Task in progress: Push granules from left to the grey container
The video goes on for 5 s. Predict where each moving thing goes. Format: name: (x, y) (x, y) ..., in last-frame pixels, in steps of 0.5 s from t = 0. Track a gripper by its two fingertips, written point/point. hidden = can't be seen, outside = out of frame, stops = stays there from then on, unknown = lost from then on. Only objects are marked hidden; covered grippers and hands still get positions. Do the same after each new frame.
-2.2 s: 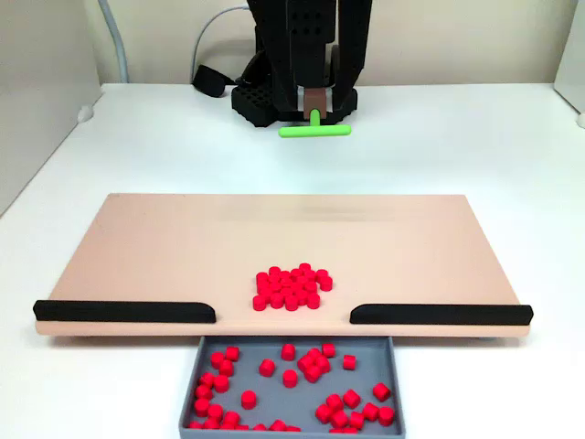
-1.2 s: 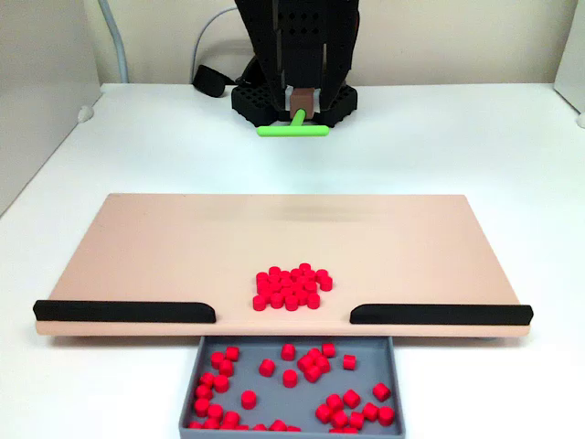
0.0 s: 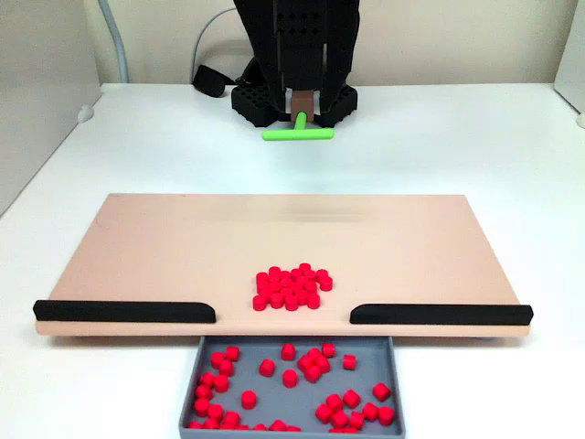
green T-shaped pusher with brown handle: (300, 120) (305, 122) (326, 132) (354, 165) (402, 199) (405, 235) (405, 257) (397, 265) (388, 273) (381, 274) (360, 279)
black robot gripper: (283, 112)/(323, 112) (288, 113)/(327, 114) (319, 118)/(357, 123) (363, 144)/(396, 158) (419, 173)/(453, 196) (431, 209)/(460, 238) (435, 230)/(463, 262) (432, 241)/(455, 274) (426, 250)/(443, 284) (420, 251)/(437, 286) (399, 255)/(416, 291)

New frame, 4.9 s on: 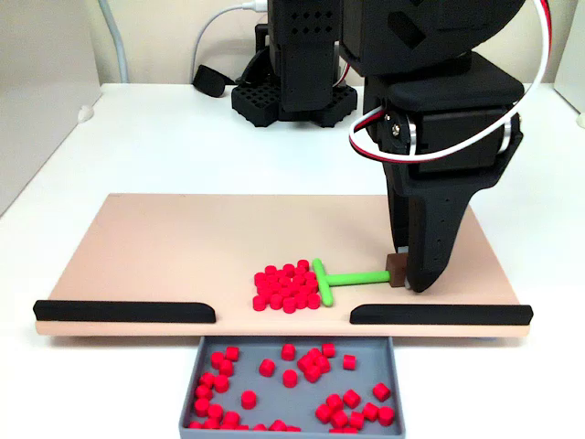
green T-shaped pusher with brown handle: (361, 278) (356, 283) (351, 287) (350, 291) (343, 295) (336, 300) (332, 291) (329, 209) (307, 145) (309, 128) (312, 125)
pile of red granules: (287, 287) (284, 287) (280, 288) (278, 289) (275, 290) (271, 291) stops
black robot gripper: (400, 255)/(417, 291) (392, 256)/(413, 291) (384, 258)/(409, 292) (378, 259)/(407, 292) (367, 262)/(399, 293) (357, 265)/(391, 293) (348, 256)/(386, 280) (335, 185)/(377, 197) (295, 128)/(335, 131) (291, 115)/(328, 116) (292, 113)/(330, 114)

